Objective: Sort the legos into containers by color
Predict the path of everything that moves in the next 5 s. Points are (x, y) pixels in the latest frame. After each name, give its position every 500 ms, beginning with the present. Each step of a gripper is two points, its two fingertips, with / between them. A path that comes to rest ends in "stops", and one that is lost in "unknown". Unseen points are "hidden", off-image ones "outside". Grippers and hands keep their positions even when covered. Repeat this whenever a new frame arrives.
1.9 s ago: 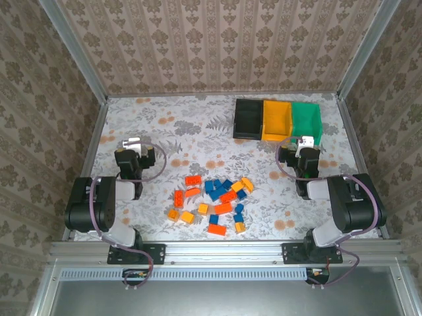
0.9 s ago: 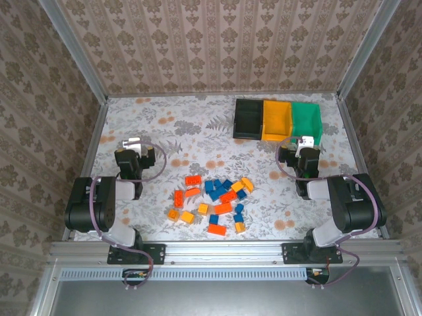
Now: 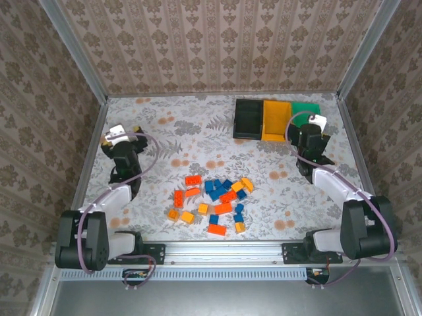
black, yellow and green joined bins: (278, 120) (278, 120) (278, 120) (277, 120) (268, 122) (235, 136) (221, 145) (218, 148) (216, 151) stops
robot's left gripper: (110, 138)/(133, 129) (110, 151)/(121, 132) (144, 141)/(159, 129) (152, 150)/(169, 139) (153, 152)/(170, 141) (151, 155)/(168, 145) (149, 162)/(167, 151) (148, 164)/(166, 153) (150, 165)/(168, 154) (151, 169)/(169, 159) (151, 171)/(170, 160)
robot's right gripper: (295, 126)/(318, 134) (288, 118)/(305, 130) (272, 115)/(287, 121) (286, 116)/(297, 121) (285, 122)/(289, 124) (243, 138)/(248, 138) (231, 145)/(236, 145) (227, 151)/(232, 151) (227, 149)/(242, 150) (245, 182)/(257, 181) (245, 181)/(254, 180)

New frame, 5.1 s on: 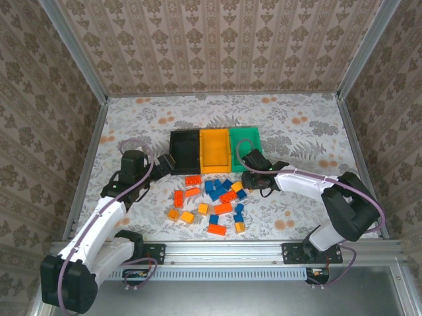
long curved yellow brick: (247, 184) hidden hidden (248, 149) (249, 147) (249, 147) (249, 147) (249, 147) (249, 147) hidden hidden
robot's left gripper: (152, 171)/(170, 161) (154, 173)/(172, 163) (152, 183)/(172, 173) (152, 183)/(172, 173) (152, 183)/(172, 173) (152, 186)/(172, 176) (152, 186)/(172, 176) (153, 186)/(172, 176) (151, 187)/(171, 177) (153, 190)/(173, 181) (165, 192)/(183, 191)
robot's right gripper: (246, 181)/(254, 180) (252, 179)/(257, 178) (243, 148)/(248, 148) (239, 144)/(253, 145) (235, 201)/(250, 195) (233, 209)/(249, 203) (243, 206)/(253, 204) (244, 201)/(252, 199) (210, 161)/(218, 159) (206, 146)/(220, 145) (211, 150)/(227, 149)

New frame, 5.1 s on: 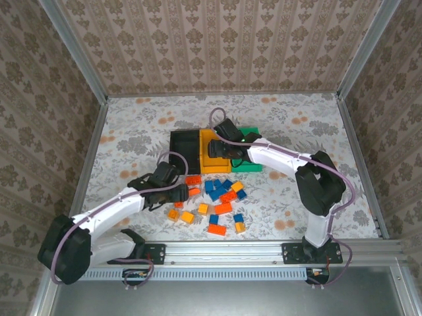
long orange brick: (179, 199) hidden hidden hidden (187, 152) stops
robot's left gripper: (166, 193)/(184, 193) (170, 199)/(182, 199) (174, 184)/(180, 184) (179, 146)/(185, 145) (175, 141)/(195, 140) (171, 155)/(195, 155) (164, 168)/(188, 167) (164, 170)/(188, 169) (163, 171)/(187, 170) (160, 177)/(184, 175) (157, 180)/(180, 177)
robot's right gripper: (213, 150)/(229, 150) (220, 146)/(236, 147) (224, 147)/(239, 148) (233, 161)/(249, 162) (242, 175)/(258, 175) (232, 216)/(247, 208) (236, 230)/(248, 222) (245, 222)/(249, 219) (249, 189)/(253, 187) (245, 145)/(248, 145) (236, 143)/(249, 144)

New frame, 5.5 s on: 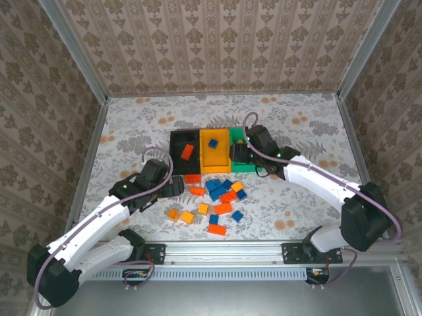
small yellow brick: (173, 215) (173, 215) (173, 215) hidden hidden hidden hidden (241, 156) (247, 159) stops
square yellow brick: (187, 217) (188, 217) (191, 218) (197, 223) stops
robot's left gripper: (154, 187)/(178, 183) (156, 198)/(177, 196) (167, 212)/(185, 210) (170, 214)/(180, 213) (184, 191)/(191, 191) (231, 143)/(238, 144) (244, 139)/(250, 141) (242, 138)/(256, 141) (219, 137)/(242, 144) (172, 175)/(195, 177) (164, 179)/(187, 178)
robot's right gripper: (234, 150)/(249, 151) (239, 172)/(255, 172) (239, 171)/(255, 171) (240, 169)/(255, 169) (251, 169)/(267, 171) (261, 176)/(277, 179) (263, 178)/(279, 181) (263, 176)/(280, 180) (255, 181)/(271, 183) (231, 210)/(245, 203) (232, 219)/(245, 211)

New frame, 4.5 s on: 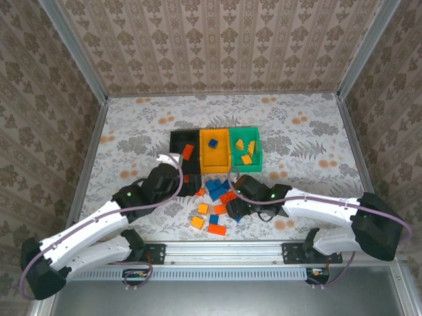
small blue brick: (237, 216) hidden hidden hidden hidden hidden (208, 147) (208, 147) (208, 147) hidden hidden
robot's left gripper: (173, 174)/(197, 177) (164, 179)/(188, 178) (163, 180)/(187, 179) (162, 184)/(185, 182) (163, 190)/(185, 188) (175, 195)/(196, 197) (194, 203)/(209, 209) (200, 206)/(206, 209) (215, 166)/(222, 168) (244, 143)/(250, 145) (237, 136)/(257, 143)
robot's right gripper: (231, 208)/(246, 202) (232, 219)/(245, 211) (235, 213)/(241, 209) (216, 168)/(223, 165) (208, 143)/(217, 141) (208, 145)/(224, 143) (224, 155)/(241, 153) (232, 153)/(249, 153) (250, 177)/(267, 177) (256, 183)/(273, 184) (251, 187)/(268, 187)

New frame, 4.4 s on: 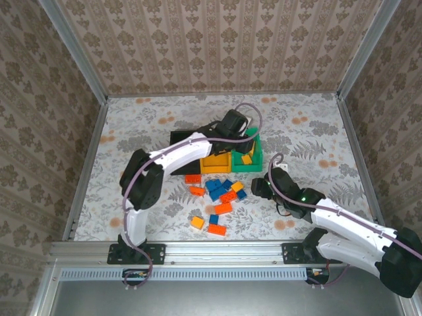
small blue brick: (241, 194) hidden hidden hidden hidden hidden hidden hidden (216, 155) stops
robot's left gripper: (243, 142)/(249, 144) (240, 138)/(258, 144) (206, 162)/(228, 169) (177, 177)/(200, 180) (172, 180)/(195, 183) (170, 184)/(193, 186) (166, 191)/(189, 194) (171, 201)/(193, 204) (186, 215)/(203, 223) (190, 216)/(206, 224) (196, 214)/(205, 219)
robot's right gripper: (256, 182)/(272, 184) (253, 185)/(270, 186) (239, 194)/(255, 191) (246, 192)/(259, 190) (246, 191)/(261, 190) (254, 186)/(260, 185) (224, 162)/(230, 160) (209, 149)/(221, 147) (214, 152)/(231, 150) (224, 155)/(241, 153) (227, 158)/(245, 157)

